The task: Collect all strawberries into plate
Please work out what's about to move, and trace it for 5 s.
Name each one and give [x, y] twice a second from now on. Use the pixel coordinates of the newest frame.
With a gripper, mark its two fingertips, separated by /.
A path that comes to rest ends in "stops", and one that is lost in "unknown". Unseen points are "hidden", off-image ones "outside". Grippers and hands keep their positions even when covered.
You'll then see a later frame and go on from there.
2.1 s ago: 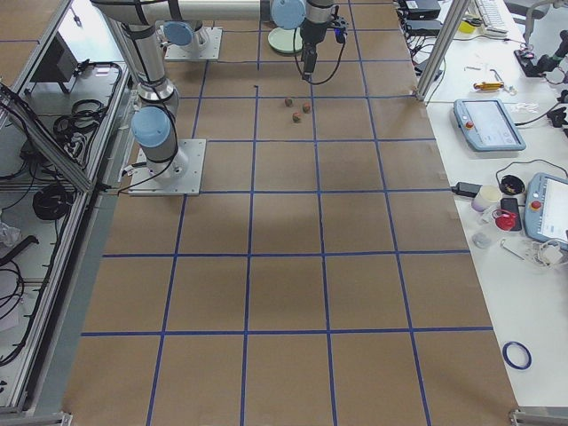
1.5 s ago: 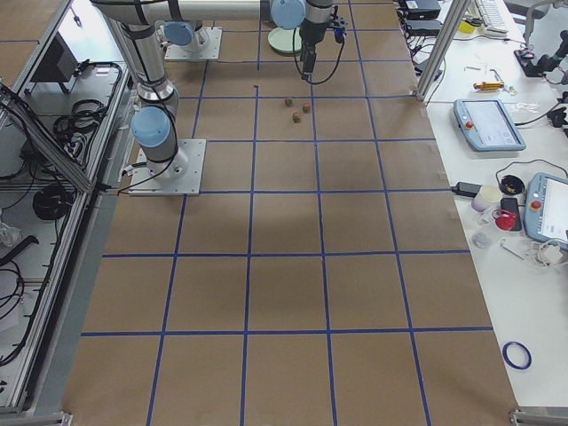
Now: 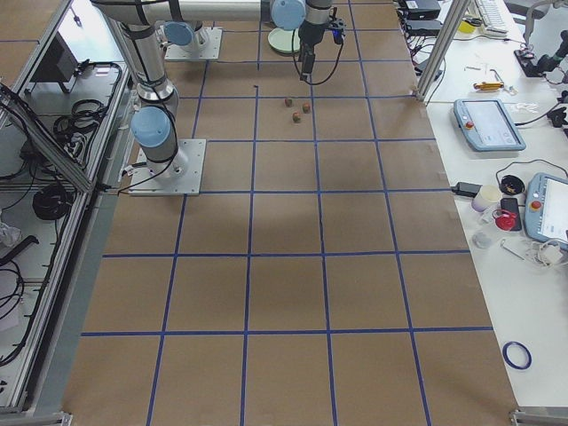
small red strawberry: [296, 117] [296, 117] [296, 117] [296, 117] [296, 117] [296, 117] [296, 117] [298, 113] [301, 103] [304, 92] [304, 85]
robot's right gripper: [301, 63]/[303, 80] [298, 64]/[301, 81] [297, 74]/[301, 90] [295, 93]/[302, 108] [296, 104]/[304, 119] [292, 108]/[299, 123] [290, 111]/[297, 123] [292, 115]/[295, 120] [301, 106]/[304, 112] [306, 88]/[309, 94] [300, 78]/[303, 84]

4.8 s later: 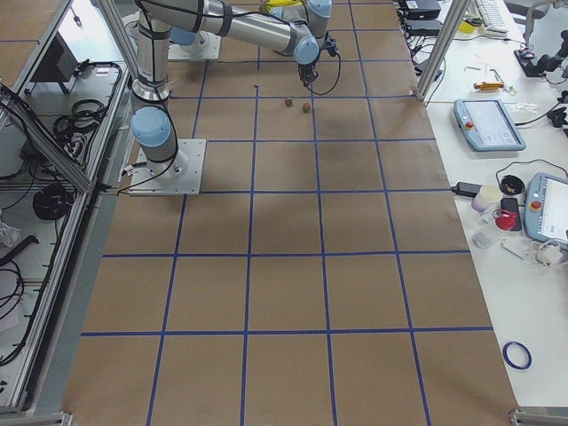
small red strawberry: [306, 85] [301, 84] [296, 83] stops
robot's left gripper: outside/[294, 2] outside/[296, 1] outside/[296, 2] outside/[296, 3] outside/[296, 4] outside/[298, 5] outside/[298, 7] outside/[298, 10] [297, 1]/[297, 13] [295, 4]/[295, 16] [295, 5]/[294, 17]
robot's right gripper: [302, 80]/[305, 86] [295, 76]/[298, 81] [292, 78]/[295, 84] [289, 79]/[293, 86] [288, 67]/[297, 81] [302, 65]/[309, 79] [308, 77]/[311, 91] [307, 87]/[309, 101] [305, 97]/[307, 110] [303, 101]/[305, 113] [303, 103]/[304, 115]

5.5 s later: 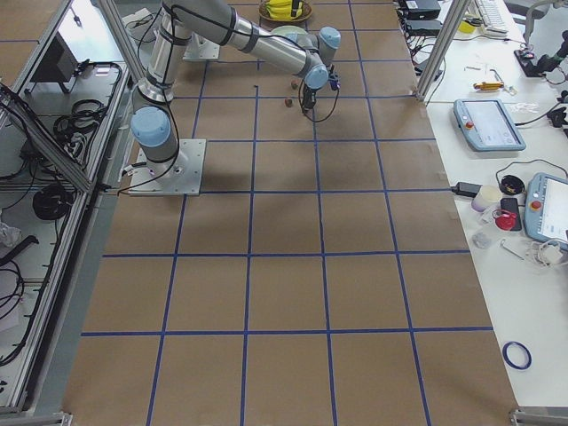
small red strawberry: [306, 108] [314, 99] [316, 86] [309, 73] [300, 64] [296, 66] [293, 68] [292, 68] [292, 68] hidden hidden
robot's left gripper: [294, 6]/[294, 17] [294, 5]/[294, 16] [295, 1]/[294, 13] outside/[300, 4] outside/[299, 5] stops
robot's right gripper: [303, 106]/[304, 112] [309, 101]/[310, 106] [316, 82]/[317, 88] [308, 68]/[310, 74] [297, 60]/[299, 65] [292, 65]/[294, 70] [290, 65]/[293, 73] [290, 52]/[296, 67] [302, 54]/[306, 69] [299, 81]/[302, 94] [293, 89]/[293, 103]

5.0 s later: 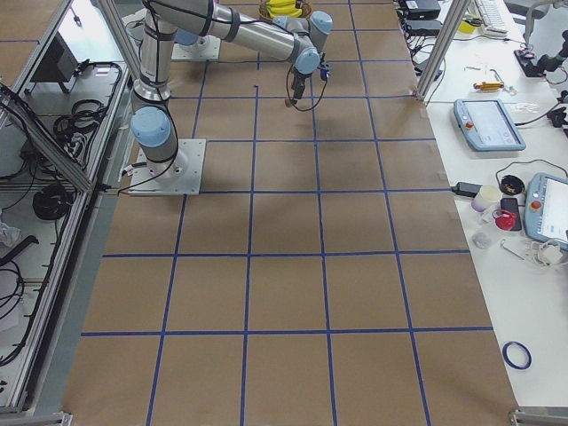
small red strawberry: [288, 102] [288, 102] [288, 102] [288, 102] [288, 102] [294, 93] [304, 78] [300, 75] [295, 72] stops
robot's right gripper: [293, 89]/[293, 103] [291, 89]/[287, 102] [286, 93]/[282, 106] [288, 96]/[283, 108] [286, 101]/[284, 106] [293, 95]/[292, 100] [305, 75]/[303, 81] [300, 69]/[299, 74] [295, 67]/[294, 73] [291, 66]/[291, 75] [293, 61]/[293, 73]

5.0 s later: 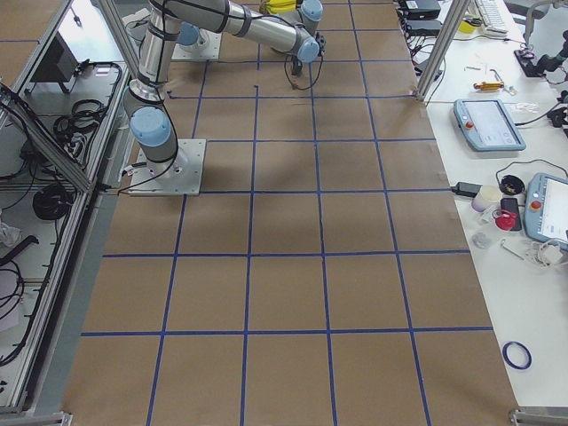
robot's left gripper: [298, 1]/[298, 12] [298, 2]/[299, 14] [300, 11]/[303, 23] [299, 25]/[305, 37] [302, 41]/[301, 52] [301, 54]/[292, 60] [296, 61]/[284, 64] [296, 64]/[284, 67] [297, 67]/[286, 69] [296, 63]/[291, 64] [300, 53]/[296, 55]

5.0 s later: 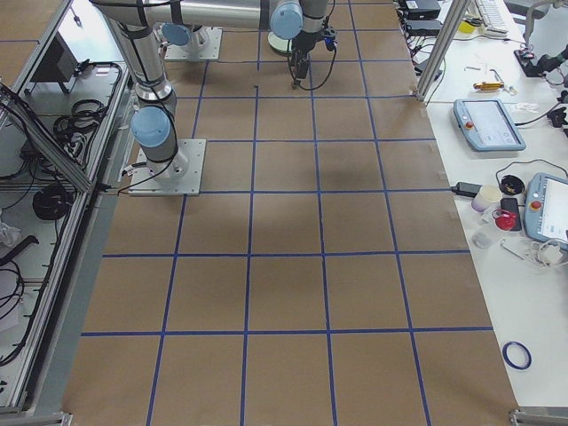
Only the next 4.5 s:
robot's left gripper: [300, 54]/[296, 56] [299, 34]/[295, 36] [292, 25]/[289, 27] [293, 26]/[285, 29] [303, 24]/[292, 28] [309, 36]/[301, 42] [310, 52]/[303, 56] [307, 63]/[300, 67] [303, 67]/[295, 72] [300, 66]/[294, 70]

